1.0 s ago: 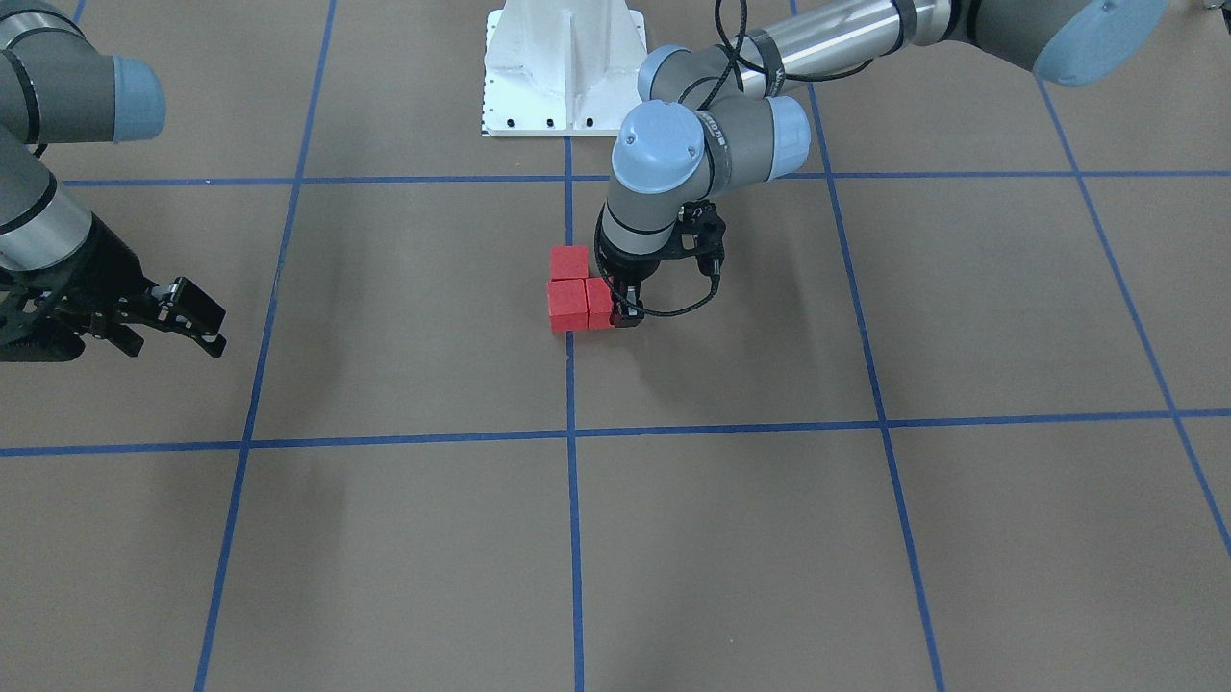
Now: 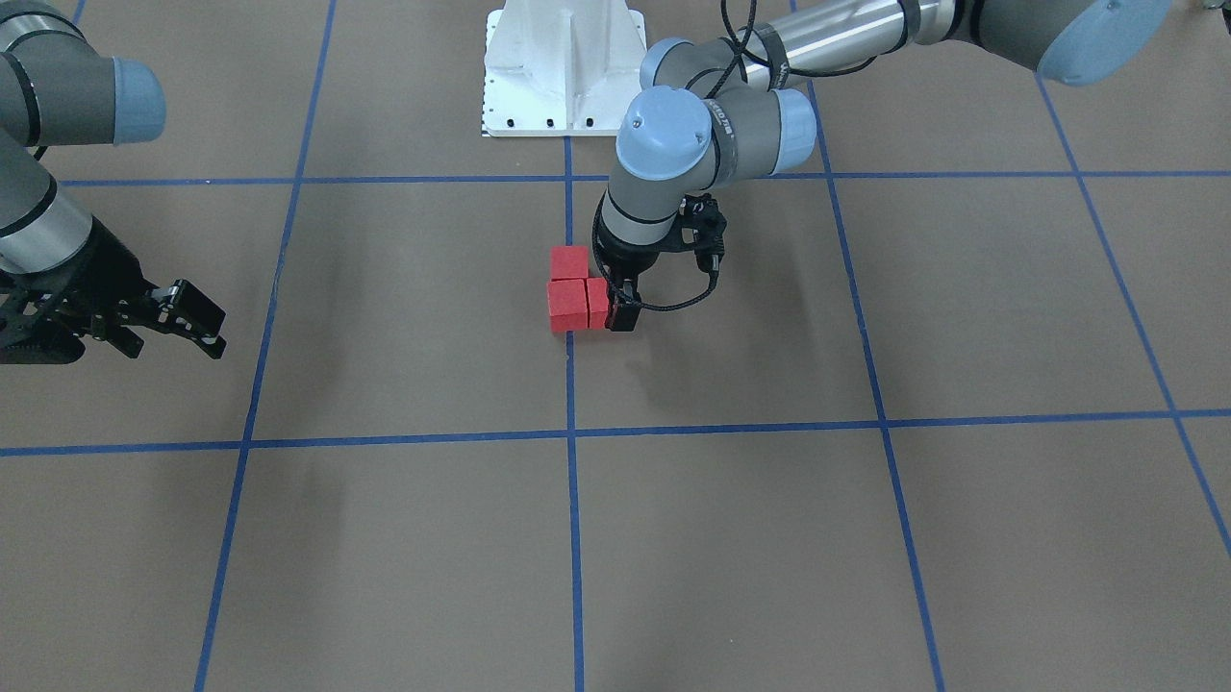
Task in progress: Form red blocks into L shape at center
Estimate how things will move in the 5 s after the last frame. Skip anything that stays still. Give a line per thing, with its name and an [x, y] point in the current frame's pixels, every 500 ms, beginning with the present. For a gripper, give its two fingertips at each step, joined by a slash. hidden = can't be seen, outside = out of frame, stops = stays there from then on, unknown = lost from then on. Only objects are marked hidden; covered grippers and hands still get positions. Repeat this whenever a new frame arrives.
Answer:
robot's left gripper: [609, 268]/[613, 326] [720, 207]/[706, 258] [906, 189]/[862, 218] [1145, 232]/[1084, 241] outside/[1194, 232] outside/[1201, 230] outside/[1201, 231] outside/[1200, 230] outside/[1199, 228] outside/[1193, 217] outside/[1187, 213]
robot's right gripper: [220, 354]/[142, 354] [212, 354]/[134, 355] [115, 361]/[31, 363] outside outside outside outside outside outside outside outside

